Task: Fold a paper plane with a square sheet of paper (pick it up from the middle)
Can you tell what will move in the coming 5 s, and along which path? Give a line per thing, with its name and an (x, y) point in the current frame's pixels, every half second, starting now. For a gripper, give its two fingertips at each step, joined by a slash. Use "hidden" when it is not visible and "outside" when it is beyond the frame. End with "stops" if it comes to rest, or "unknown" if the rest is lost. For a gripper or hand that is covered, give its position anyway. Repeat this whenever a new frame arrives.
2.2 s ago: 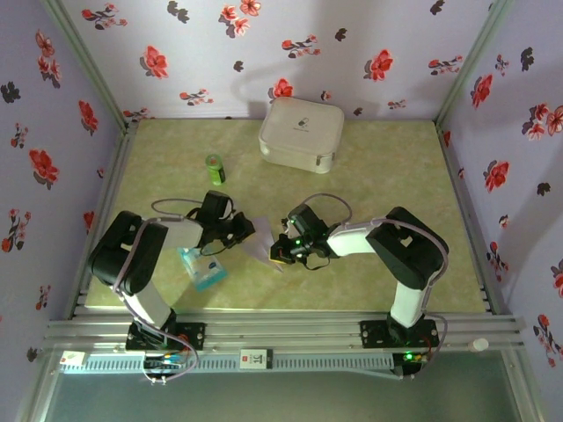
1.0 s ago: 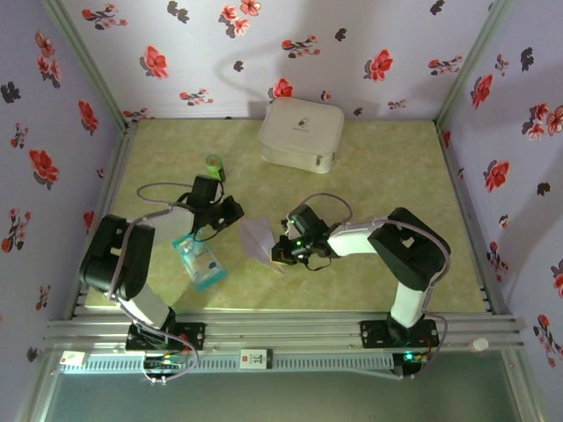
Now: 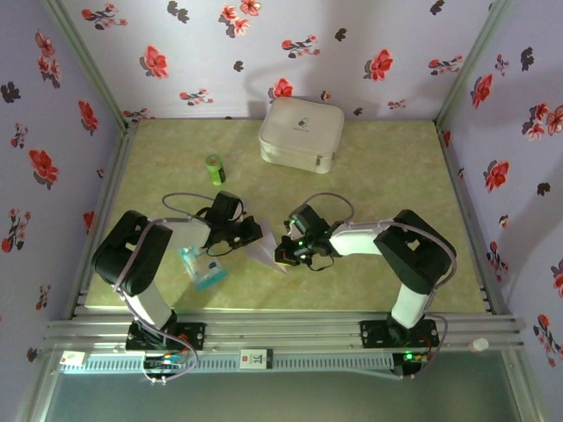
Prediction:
robot's left gripper: (260, 236)/(261, 235) (260, 235)/(261, 235) (260, 236)/(261, 235) (259, 236)/(260, 235) (260, 236)/(260, 235) (259, 236)/(260, 235) (258, 236)/(259, 235) (258, 236)/(259, 235) (261, 230)/(264, 228) (270, 248)/(272, 248) (260, 240)/(262, 239)
robot's right gripper: (276, 261)/(276, 261) (264, 250)/(264, 250) (273, 261)/(273, 261) (268, 257)/(268, 257) (277, 269)/(277, 269) (285, 277)/(285, 277) (273, 259)/(274, 259) (275, 260)/(275, 260) stops

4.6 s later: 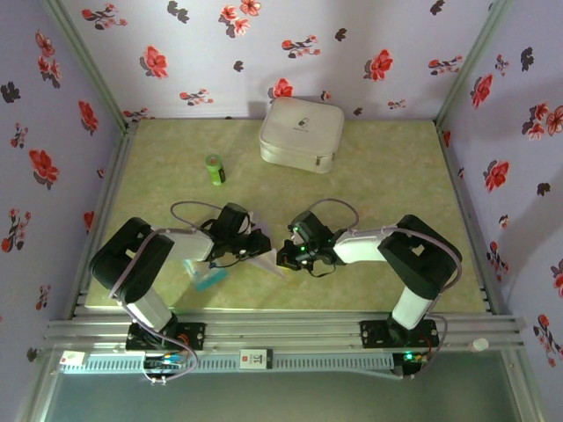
robot's left gripper: (269, 248)/(271, 247) (258, 237)/(260, 236) (245, 220)/(247, 219) (252, 219)/(255, 218) (252, 230)/(254, 228) (244, 224)/(247, 223) (260, 228)/(263, 227) (264, 240)/(266, 240) stops
robot's right gripper: (278, 263)/(279, 263) (279, 263)/(279, 263) (279, 263)/(279, 263) (281, 263)/(281, 263) (282, 263)/(283, 263) (283, 263)/(283, 263) (283, 263)/(283, 263) (287, 259)/(292, 260) (293, 271)/(300, 275) (290, 273)/(296, 276) (287, 269)/(293, 273)

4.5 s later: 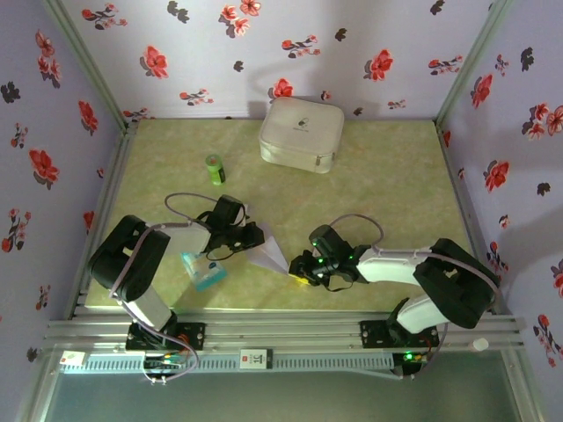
folded lavender paper: (267, 249) (266, 249) (266, 248) (266, 248) (269, 244) (293, 231) (317, 217) (336, 207) (324, 214) (311, 227) (302, 234)
robot's left gripper: (262, 240)/(264, 239) (262, 240)/(263, 239) (262, 240)/(263, 239) (262, 239)/(264, 239) (263, 225)/(267, 223) (254, 219)/(258, 218) (238, 220)/(242, 218) (236, 221)/(243, 218) stops
robot's right gripper: (290, 273)/(296, 276) (287, 270)/(293, 273) (286, 267)/(291, 270) (287, 267)/(287, 267) (291, 262)/(291, 262) (311, 249)/(311, 249) (342, 240)/(342, 240) (354, 238)/(354, 238) (345, 231)/(345, 231) (314, 252)/(314, 252) (292, 266)/(299, 260)

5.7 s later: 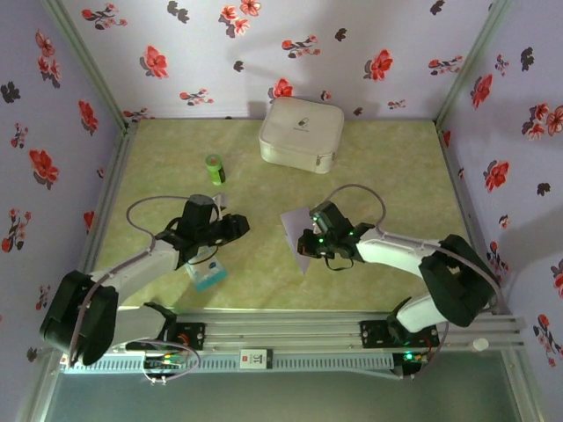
robot's left gripper: (244, 227)/(249, 224) (252, 228)/(257, 225) (277, 223)/(280, 221) (288, 228)/(291, 226) (287, 234)/(289, 233) (286, 237)/(288, 236) stops
robot's right gripper: (300, 248)/(300, 248) (296, 254)/(296, 254) (292, 255)/(292, 255) (290, 254)/(290, 254) (304, 233)/(308, 236) (320, 238)/(326, 245) (310, 241)/(317, 247) (312, 238)/(318, 244) (311, 238)/(317, 243) (308, 234)/(314, 239) (306, 232)/(310, 235)

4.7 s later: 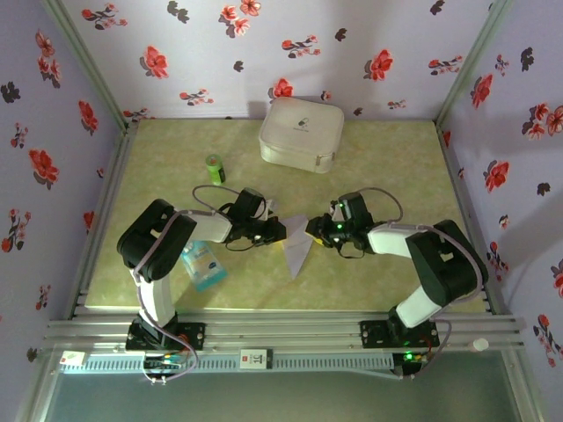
robot's right gripper: (306, 230)/(311, 235) (307, 233)/(308, 234) (316, 235)/(316, 235) (315, 239)/(315, 239) (311, 234)/(314, 237) (315, 232)/(318, 237) (312, 239)/(316, 244) (305, 232)/(309, 236) (306, 232)/(310, 235) (308, 236)/(309, 237) (315, 236)/(315, 236)

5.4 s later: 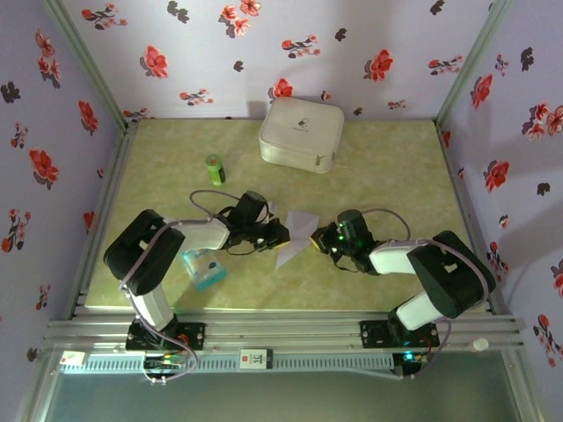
robot's left gripper: (289, 240)/(291, 239) (286, 244)/(287, 244) (287, 245)/(288, 244) (287, 244)/(288, 244) (281, 242)/(287, 241) (292, 247)/(302, 252) (287, 245)/(298, 254) (289, 246)/(298, 254) (289, 247)/(294, 253) stops
robot's right gripper: (312, 237)/(312, 237) (311, 232)/(313, 235) (308, 229)/(312, 234) (310, 230)/(313, 233) (312, 229)/(312, 229) (311, 226)/(311, 226) (310, 227)/(310, 227) (310, 227)/(310, 227) (310, 227)/(310, 228) (310, 228)/(312, 232) (324, 229)/(329, 236)

